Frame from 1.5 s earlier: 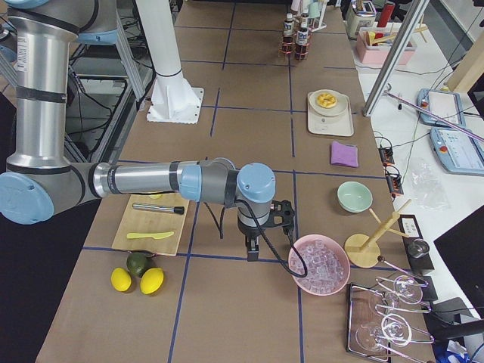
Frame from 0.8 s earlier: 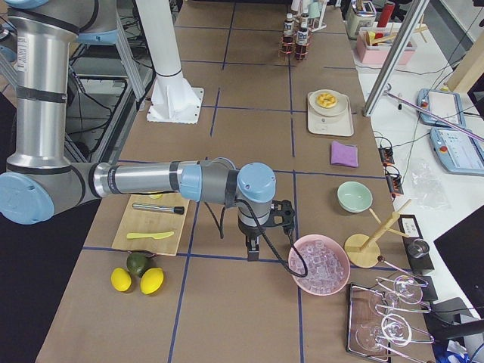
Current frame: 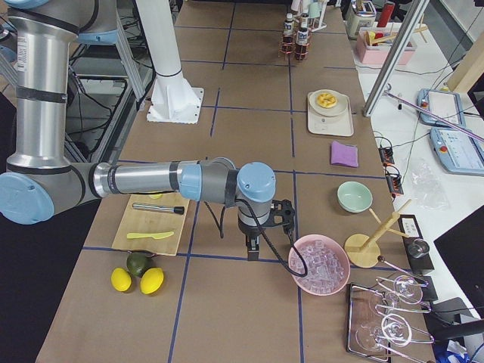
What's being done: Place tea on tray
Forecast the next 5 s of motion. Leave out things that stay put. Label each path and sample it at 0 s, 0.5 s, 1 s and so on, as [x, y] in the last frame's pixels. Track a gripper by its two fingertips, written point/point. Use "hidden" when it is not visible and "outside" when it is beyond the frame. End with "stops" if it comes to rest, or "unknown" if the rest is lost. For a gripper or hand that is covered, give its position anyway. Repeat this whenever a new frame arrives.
robot's left gripper: outside outside outside/[282, 3] [286, 2]/[283, 7] [290, 5]/[290, 11] [291, 10]/[291, 16] [290, 12]/[290, 18] [290, 14]/[290, 20] [291, 15]/[291, 20] stops

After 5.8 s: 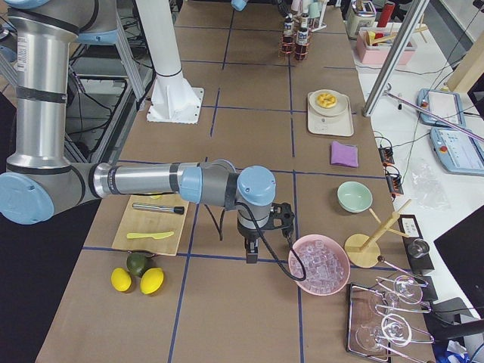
dark tea bottle with white cap: [287, 34] [287, 34] [287, 34] [287, 34] [288, 33] [289, 29] [290, 25] [290, 19] [290, 16] [289, 13] [287, 20]
robot's left gripper: [290, 19]/[290, 22] [290, 18]/[290, 22] [290, 19]/[290, 22] [290, 19]/[290, 22] [290, 19]/[290, 22] [291, 17]/[291, 20] [294, 10]/[294, 13] [295, 4]/[294, 6] outside outside [295, 1]/[295, 1]

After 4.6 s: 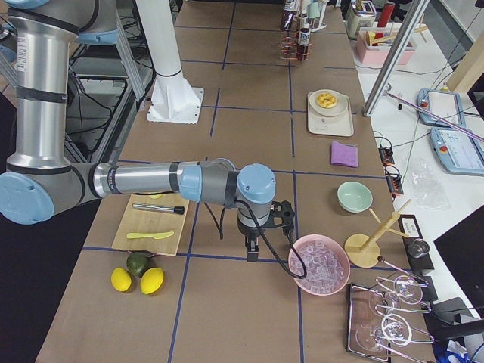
dark tea bottle with white cap: [289, 12] [287, 24] [284, 38] [279, 56] [282, 74] [282, 81] [282, 86] [281, 90] [280, 91] stops
robot's left gripper: outside [295, 4]/[295, 5] [290, 21]/[290, 23] [284, 39]/[283, 42] [287, 57]/[287, 60] [287, 71]/[288, 75] [287, 78]/[288, 82] [284, 72]/[285, 76] [282, 77]/[282, 81] [281, 73]/[281, 82] [283, 61]/[283, 70]

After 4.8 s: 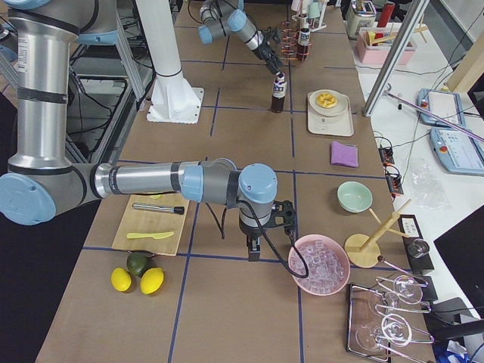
robot's left gripper: [281, 67]/[282, 77] [284, 54]/[284, 62] [280, 37]/[278, 46] [281, 6]/[278, 15] outside outside stops
robot's right gripper: [251, 228]/[253, 256] [252, 227]/[253, 255] [253, 223]/[256, 250] [262, 204]/[267, 229] [282, 151]/[288, 173] [281, 98]/[283, 116] [282, 75]/[283, 90] [287, 65]/[287, 76] [285, 71]/[285, 80] [282, 73]/[282, 81] [282, 75]/[282, 80]

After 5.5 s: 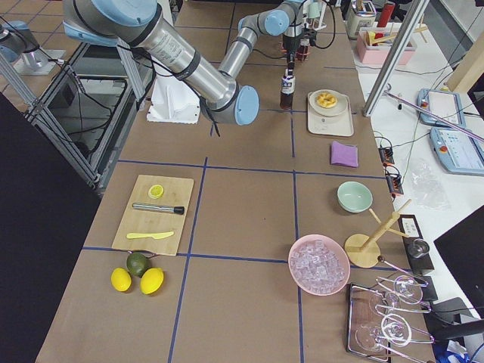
dark tea bottle with white cap: [287, 90] [312, 92] [322, 100] [322, 106] [322, 112] stops
robot's right gripper: [290, 72]/[290, 76] [317, 72]/[318, 76] [332, 85]/[333, 89] [331, 93]/[332, 97] [331, 88]/[333, 97] [336, 69]/[338, 82] [324, 91]/[328, 105] [300, 134]/[309, 151] [260, 192]/[269, 214] [234, 217]/[237, 243] [237, 219]/[238, 245]

